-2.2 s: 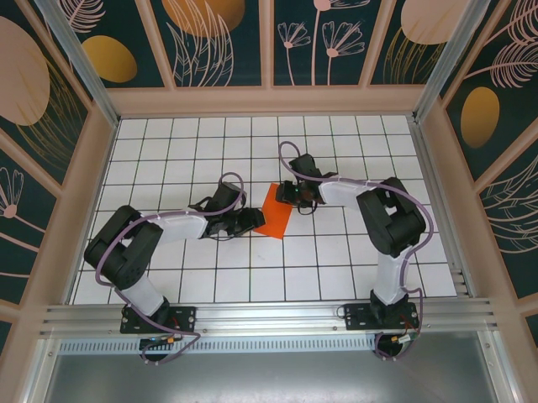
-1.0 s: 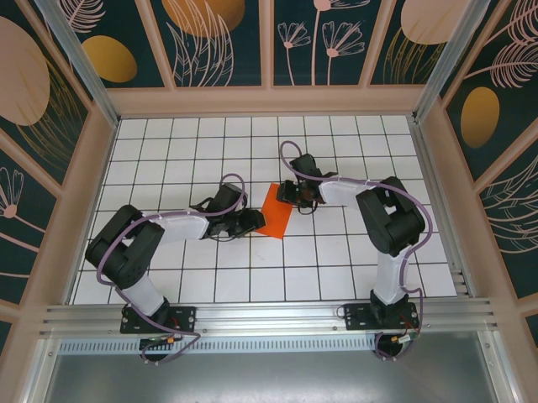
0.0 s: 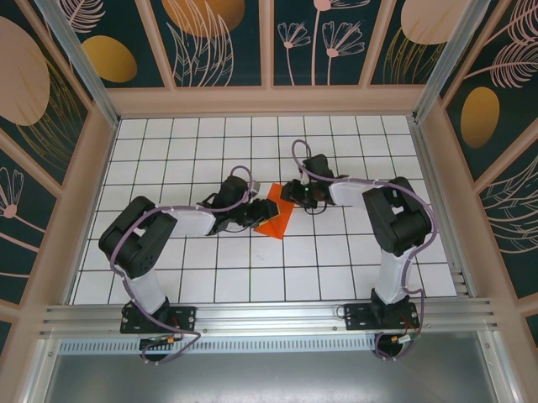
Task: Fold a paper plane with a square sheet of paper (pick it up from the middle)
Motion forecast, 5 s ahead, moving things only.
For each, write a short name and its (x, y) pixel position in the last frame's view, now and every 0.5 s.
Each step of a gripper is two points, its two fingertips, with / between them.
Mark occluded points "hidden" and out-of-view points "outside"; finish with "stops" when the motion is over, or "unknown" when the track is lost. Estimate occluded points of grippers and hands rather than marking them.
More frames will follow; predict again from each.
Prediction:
robot's right gripper: (283, 196)/(292, 200) (285, 195)/(294, 200) (280, 208)/(287, 211) (283, 212)/(283, 212) (287, 212)/(287, 213) (287, 215)/(288, 215) (287, 215)/(288, 215) (287, 215)/(288, 215) (287, 215)/(288, 215) (287, 215)/(287, 215) (288, 206)/(291, 207)

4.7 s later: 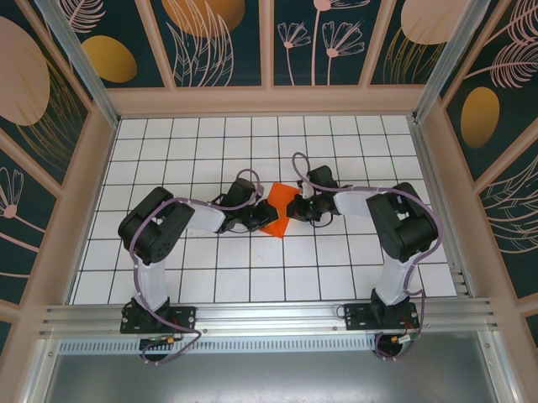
robot's left gripper: (277, 218)/(278, 217) (276, 218)/(277, 217) (276, 218)/(277, 217) (277, 209)/(278, 209) (271, 212)/(276, 209) (261, 203)/(269, 199) (260, 194)/(266, 192) (270, 206)/(272, 206) stops
robot's right gripper: (287, 214)/(288, 215) (286, 209)/(288, 210) (285, 216)/(286, 216) (286, 216)/(286, 216) (285, 216)/(286, 216) (285, 216)/(286, 216) (285, 215)/(285, 215) (284, 215)/(285, 215) (284, 210)/(285, 210) (271, 220)/(272, 220) (275, 227)/(276, 227)

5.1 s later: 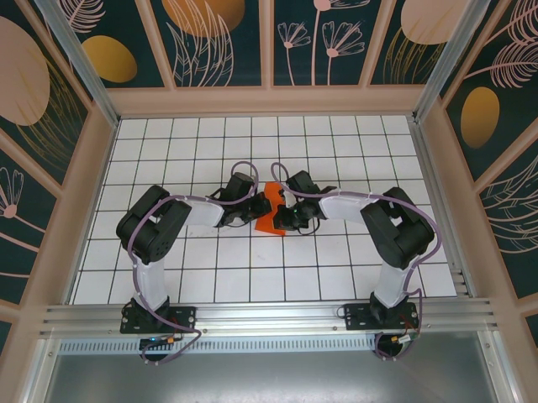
robot's right gripper: (275, 227)/(276, 227) (277, 230)/(277, 230) (277, 224)/(277, 224) (275, 219)/(275, 219) (273, 218)/(274, 219) (277, 226)/(277, 226) (280, 231)/(280, 231) (284, 237)/(284, 237) (276, 221)/(276, 221) (281, 232)/(282, 232) (291, 212)/(296, 214)

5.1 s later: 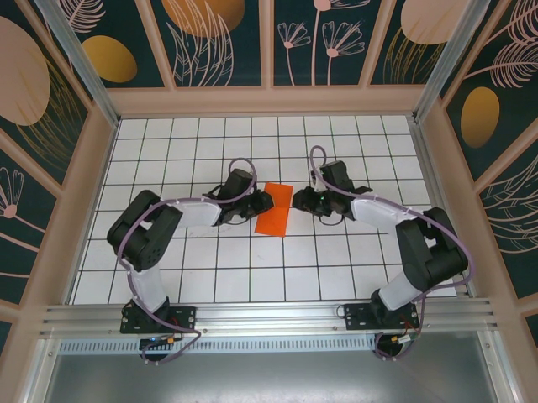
orange paper sheet: (274, 209) (274, 209) (274, 209) (274, 209) (275, 208) (277, 206) (252, 179) (237, 168) (234, 181) (237, 186) (240, 190)
robot's left gripper: (267, 206)/(271, 203) (256, 211)/(263, 207) (261, 214)/(267, 210) (264, 216)/(270, 211) (270, 213)/(275, 209) (275, 208)/(276, 208) (266, 183)/(266, 182) (236, 168)/(237, 168) (232, 191)/(232, 191) (243, 188)/(259, 189) (222, 176)/(251, 168)
robot's right gripper: (293, 204)/(300, 206) (286, 204)/(294, 207) (284, 207)/(287, 208) (286, 206)/(287, 206) (290, 207)/(290, 208) (297, 192)/(309, 198) (318, 183)/(337, 193) (325, 183)/(342, 197) (329, 184)/(347, 199) (330, 184)/(347, 199) (303, 191)/(322, 200)

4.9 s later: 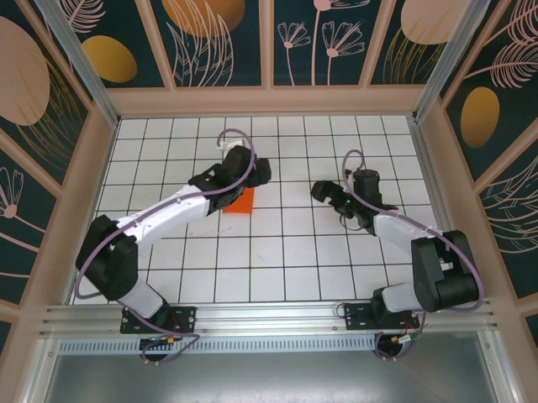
orange paper sheet: (240, 190) (240, 190) (240, 191) (252, 199) (262, 205) stops
robot's left gripper: (233, 171)/(262, 166) (189, 198)/(215, 185) (169, 202)/(193, 187) (174, 203)/(199, 191) (205, 196)/(221, 187) (244, 197)/(253, 191) (248, 201)/(256, 196) stops
robot's right gripper: (314, 189)/(333, 200) (247, 191)/(260, 193) (221, 193)/(232, 194) (232, 206)/(243, 204) (262, 207)/(276, 208) (275, 207)/(289, 213) (272, 211)/(286, 217) (272, 214)/(285, 220) (272, 216)/(285, 222) (272, 219)/(282, 225) (278, 218)/(279, 218)

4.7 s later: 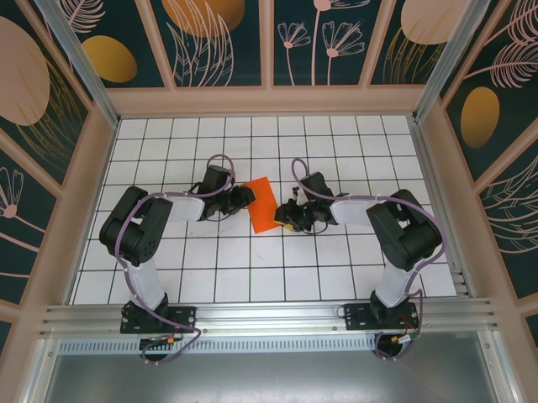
robot's left gripper: (247, 203)/(254, 198) (251, 201)/(257, 197) (258, 205)/(264, 201) (256, 209)/(261, 206) (252, 199)/(257, 196) (249, 203)/(253, 202) (250, 203)/(253, 201) (250, 203)/(254, 201) (250, 203)/(254, 201) (250, 203)/(254, 201) (247, 199)/(252, 196)
robot's right gripper: (275, 220)/(281, 224) (279, 219)/(280, 219) (286, 226)/(286, 226) (279, 222)/(279, 222) (268, 220)/(269, 220) (266, 218)/(267, 218) (264, 217)/(264, 217) (264, 218)/(264, 218) (264, 218)/(264, 218) (262, 218)/(264, 220) (258, 217)/(264, 219)

